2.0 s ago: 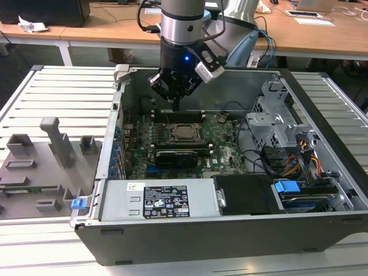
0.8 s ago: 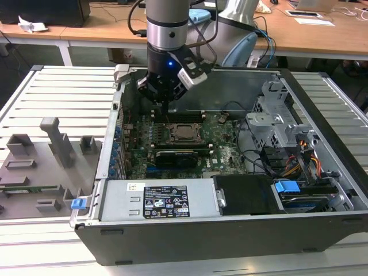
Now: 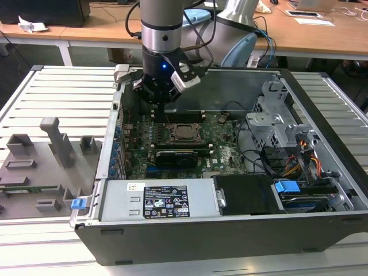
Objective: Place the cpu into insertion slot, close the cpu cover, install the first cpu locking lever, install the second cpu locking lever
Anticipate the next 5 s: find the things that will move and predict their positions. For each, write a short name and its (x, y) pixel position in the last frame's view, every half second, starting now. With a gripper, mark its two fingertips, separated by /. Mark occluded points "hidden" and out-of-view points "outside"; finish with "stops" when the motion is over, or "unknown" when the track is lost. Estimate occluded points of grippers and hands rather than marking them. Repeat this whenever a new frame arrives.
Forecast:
first metal CPU locking lever: (167, 118) (167, 118) (167, 118) (167, 118) (172, 118) (177, 118) (182, 118) stops
gripper: (161, 115)/(161, 115) (160, 114)/(160, 114) (160, 113)/(159, 113) (159, 112)/(159, 112) (160, 112)/(160, 112) (169, 111)/(168, 111) (178, 112)/(177, 112) (180, 111)/(180, 111) (181, 112)/(181, 112) (182, 114)/(182, 114) (184, 115)/(184, 115)

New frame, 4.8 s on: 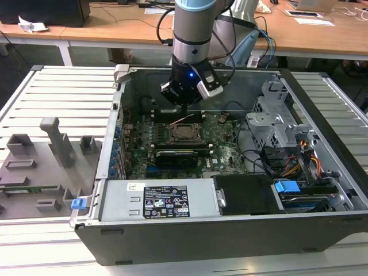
gripper: (183, 114)/(183, 114) (184, 116)/(184, 116) (185, 116)/(185, 116) (186, 116)/(185, 116) (186, 117)/(186, 117) (187, 117)/(187, 117) (188, 118)/(188, 118) stops

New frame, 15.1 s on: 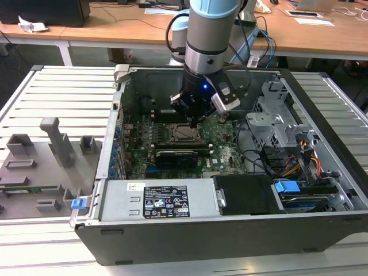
second metal CPU locking lever: (185, 135) (185, 135) (185, 135) (185, 136) (185, 136) (185, 137) (185, 138) (184, 140) stops
gripper: (193, 127)/(193, 127) (194, 131)/(193, 131) (193, 134)/(193, 134) (191, 136)/(191, 136) (184, 137)/(184, 137) (180, 138)/(179, 138) (178, 140)/(178, 140) (176, 141)/(176, 141) (175, 142)/(174, 142) stops

